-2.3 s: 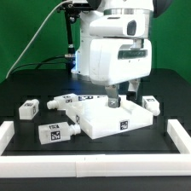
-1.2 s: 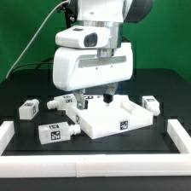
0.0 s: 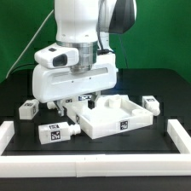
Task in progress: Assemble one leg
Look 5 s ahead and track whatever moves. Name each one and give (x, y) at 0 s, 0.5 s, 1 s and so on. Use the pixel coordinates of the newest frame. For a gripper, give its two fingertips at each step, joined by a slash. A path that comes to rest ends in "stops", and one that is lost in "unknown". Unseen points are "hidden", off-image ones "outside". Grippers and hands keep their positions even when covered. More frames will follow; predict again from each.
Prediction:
white square tabletop: (109, 115) (109, 115) (110, 115) (119, 112) (127, 110) (129, 116) (131, 126) (134, 134) (136, 140) (143, 142) (143, 142)
gripper: (65, 115)/(89, 109) (68, 125)/(92, 119) (76, 123)/(84, 121) (78, 116)/(80, 116) (89, 112)/(91, 111) (90, 112)/(92, 112) (90, 128)/(92, 128) (90, 129)/(92, 129) (91, 140)/(94, 140) (97, 143)/(99, 143) (93, 144)/(104, 144)

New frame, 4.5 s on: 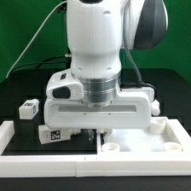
gripper: (97, 143)/(99, 143) (93, 144)/(104, 144) (81, 129)/(112, 128) (74, 113)/(107, 112) (60, 109)/(91, 108) (47, 102)/(77, 100) (30, 95)/(58, 93) (28, 98)/(55, 96) (9, 102)/(35, 101) (11, 106)/(36, 105) (16, 108)/(33, 107)

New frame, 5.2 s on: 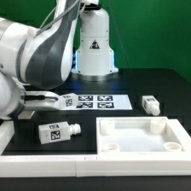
white table leg: (27, 109) (40, 93) (41, 93) (57, 89) (60, 92) (89, 86) (86, 87) (119, 91) (149, 96) (162, 107) (164, 110)
gripper: (19, 107)/(30, 107) (33, 90)/(45, 90) (31, 88)/(44, 88) (56, 82)/(70, 81) (52, 82)/(67, 83) (80, 73)/(96, 73) (79, 74)/(96, 75) (137, 80)/(154, 79) (138, 81)/(155, 80) (153, 95)/(170, 93) (156, 97)/(173, 96)

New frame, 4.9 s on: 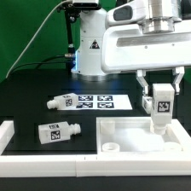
white table leg: (162, 108) (171, 118) (173, 122) (175, 128) (175, 131) stops
gripper: (153, 95)/(170, 94) (162, 105)/(178, 104) (164, 109)/(180, 108) (166, 115)/(182, 114) (166, 119)/(182, 118) (162, 119)/(186, 117) (156, 115)/outside (154, 113)/outside (152, 112)/(189, 110) (150, 114)/(186, 113) (162, 120)/outside

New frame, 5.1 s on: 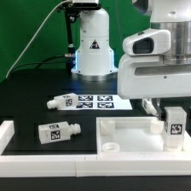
gripper: (167, 120)/(186, 119) (167, 119)/(184, 121) (167, 118)/(178, 123) (170, 118)/(179, 123) (163, 118)/outside (159, 123)/outside (169, 124)/(187, 124) (169, 123)/(183, 126) (172, 122)/(183, 128) (158, 120)/outside (153, 122)/outside

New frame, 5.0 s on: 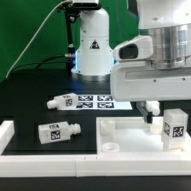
gripper: (153, 122)/outside (158, 125)/outside (167, 123)/(183, 122) (167, 121)/(178, 125) (167, 120)/(176, 125) (157, 119)/outside (156, 123)/outside (167, 124)/(185, 123) (164, 123)/(181, 125) (163, 121)/(172, 126) (166, 120)/(170, 125)

